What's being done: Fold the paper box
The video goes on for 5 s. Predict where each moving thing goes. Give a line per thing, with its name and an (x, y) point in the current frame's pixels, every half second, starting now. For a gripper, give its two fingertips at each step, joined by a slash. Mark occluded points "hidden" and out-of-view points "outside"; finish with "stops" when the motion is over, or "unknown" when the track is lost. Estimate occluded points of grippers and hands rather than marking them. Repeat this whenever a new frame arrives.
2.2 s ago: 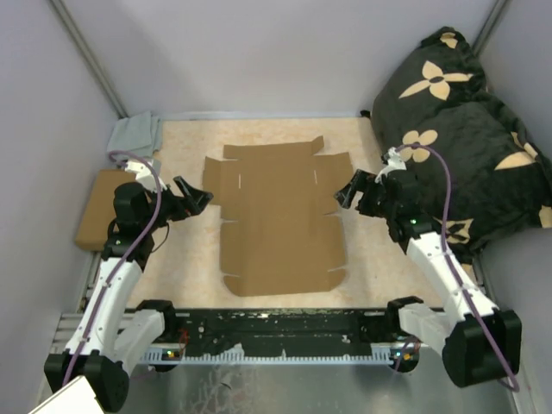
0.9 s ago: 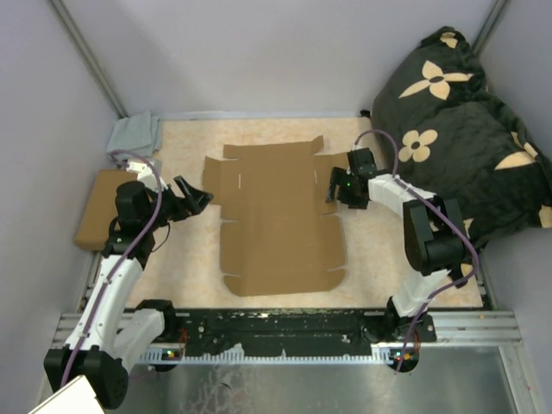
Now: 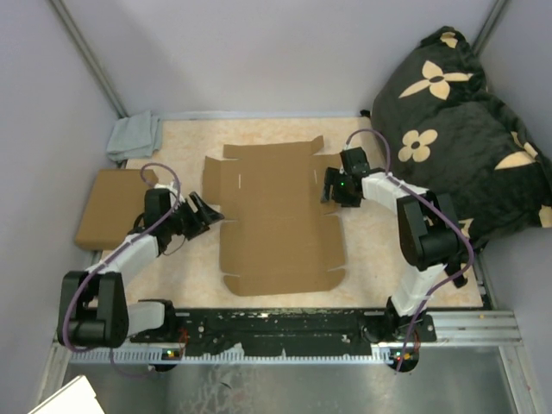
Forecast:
robot's left gripper: (210, 226)/(223, 216) (218, 215)/(230, 207) (234, 201)/(247, 196) (240, 202)/(253, 198) (246, 202)/(258, 198) (250, 202)/(262, 198) (240, 174)/(256, 169) (224, 140)/(239, 134) (224, 139)/(238, 133) (223, 143)/(236, 137) (224, 148)/(236, 143)
robot's right gripper: (323, 201)/(341, 205) (322, 201)/(340, 204) (318, 202)/(337, 205) (307, 199)/(326, 201) (294, 199)/(312, 200) (293, 204)/(312, 204) (295, 181)/(315, 182) (311, 143)/(332, 144) (308, 140)/(328, 142) (310, 141)/(325, 143) (307, 142)/(323, 144)

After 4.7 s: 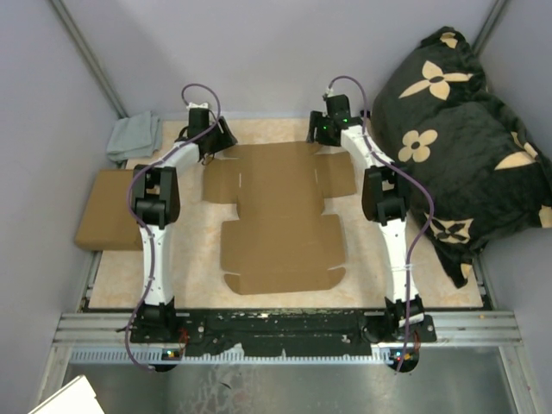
brown cardboard box: (280, 214) (280, 214) (280, 214) (280, 214) (281, 214) (283, 213) (285, 213) (285, 213) (285, 214) (285, 232) (279, 241)
robot's left gripper: (222, 147)/(235, 141) (229, 148)/(240, 143) (241, 141)/(253, 137) (248, 146)/(258, 141) (251, 152)/(261, 147) (247, 152)/(258, 147) (228, 145)/(242, 141) (225, 153)/(238, 148) (224, 141)/(238, 137) (233, 127)/(250, 127) (237, 133)/(249, 146)
robot's right gripper: (308, 142)/(323, 144) (307, 144)/(322, 146) (299, 147)/(315, 148) (293, 149)/(310, 149) (290, 149)/(306, 149) (292, 149)/(309, 149) (310, 152)/(329, 150) (317, 151)/(329, 150) (322, 144)/(322, 144) (317, 148)/(317, 148) (308, 161)/(309, 161)

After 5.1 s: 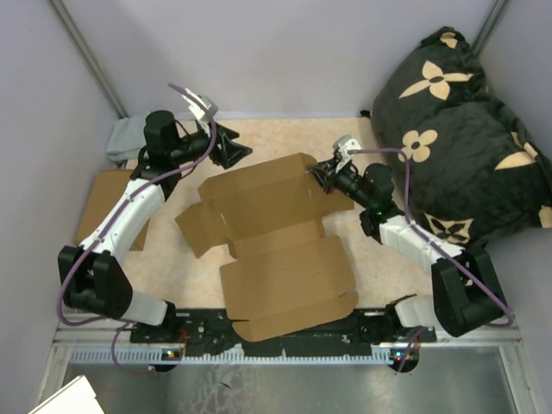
brown cardboard box: (276, 241) (271, 250) (269, 256) (272, 262) (270, 264) (271, 269) (272, 272) (273, 262) (268, 236) (274, 232) (281, 226)
robot's left gripper: (240, 135)/(251, 149) (245, 160)/(256, 173) (250, 175)/(257, 186) (247, 176)/(257, 189) (250, 182)/(258, 194) (256, 195)/(257, 197) (257, 198)/(257, 198) (266, 194)/(266, 194) (263, 177)/(263, 177) (267, 177)/(267, 177) (259, 173)/(259, 173)
robot's right gripper: (307, 165)/(308, 164) (304, 173)/(305, 173) (305, 179)/(306, 178) (305, 179)/(306, 178) (304, 185)/(305, 184) (303, 190)/(304, 188) (312, 168)/(328, 159) (338, 138)/(350, 137) (331, 155)/(338, 153) (320, 165)/(325, 161) (318, 155)/(323, 152)

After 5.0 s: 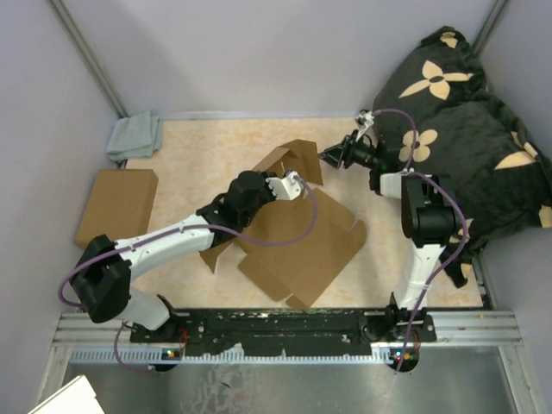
brown cardboard box: (281, 226) (282, 226) (284, 227) (286, 227) (290, 228) (295, 230) (299, 233) (285, 218) (285, 216) stops
robot's left gripper: (259, 173)/(259, 173) (257, 172)/(257, 172) (262, 173)/(262, 173) (266, 174)/(266, 174) (270, 174)/(270, 174) (278, 179)/(278, 179) (276, 174)/(276, 174) (268, 158)/(268, 158) (272, 167)/(272, 167) stops
robot's right gripper: (317, 155)/(323, 151) (311, 159)/(315, 155) (309, 173)/(313, 167) (303, 172)/(307, 163) (304, 171)/(307, 159) (314, 171)/(314, 158) (316, 181)/(315, 169) (310, 175)/(309, 162) (298, 180)/(299, 170) (298, 174)/(301, 164) (293, 169)/(295, 168)

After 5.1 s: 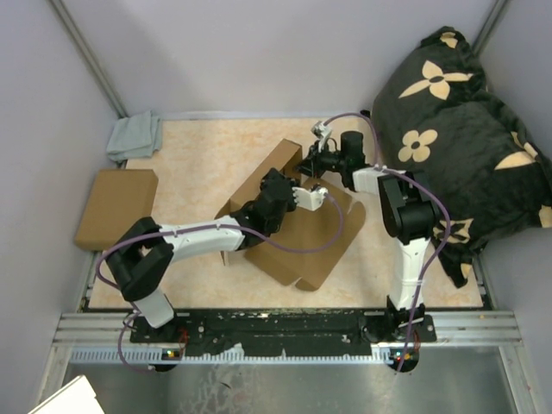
brown cardboard box: (287, 213) (284, 211) (284, 215) (295, 221) (296, 225) (298, 229) (300, 230) (296, 230) (290, 232) stops
robot's left gripper: (274, 170)/(275, 172) (267, 153)/(286, 172) (229, 158)/(257, 164) (182, 159)/(203, 154) (189, 177)/(204, 173) (221, 193)/(230, 197) (246, 199)/(252, 204) (249, 187)/(258, 191) (241, 189)/(249, 190) (241, 184)/(241, 184) (239, 189)/(242, 189)
robot's right gripper: (294, 168)/(295, 167) (295, 167)/(295, 167) (320, 173)/(320, 173) (341, 187)/(341, 187) (341, 191)/(341, 190) (341, 192)/(342, 192) (338, 193)/(339, 192) (336, 193)/(337, 193) (330, 195)/(330, 195) stops

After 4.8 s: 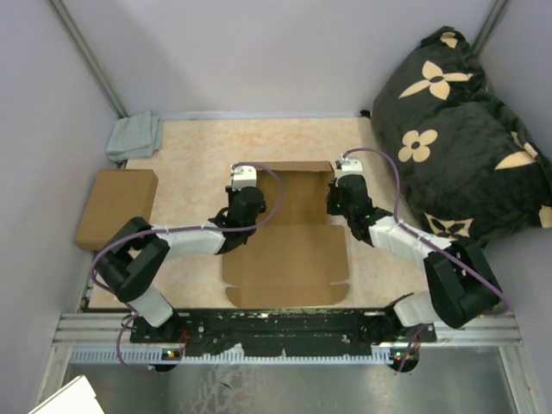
brown cardboard box: (287, 235) (287, 236) (285, 235) (283, 233) (277, 227) (276, 220) (275, 218) (275, 218) (261, 220) (249, 222) (249, 222)
robot's left gripper: (240, 188)/(240, 188) (236, 190)/(251, 191) (234, 199)/(247, 199) (233, 204)/(244, 205) (228, 208)/(238, 208) (219, 206)/(230, 205) (212, 205)/(223, 204) (213, 209)/(224, 209) (217, 211)/(228, 211) (217, 210)/(228, 210) (212, 211)/(223, 211)
robot's right gripper: (328, 198)/(328, 198) (323, 198)/(328, 198) (315, 195)/(321, 195) (320, 192)/(320, 192) (319, 189)/(319, 189) (315, 188)/(332, 187) (311, 170)/(325, 169) (319, 183)/(327, 183) (304, 205)/(310, 204) (291, 173)/(307, 166) (267, 164)/(281, 152)

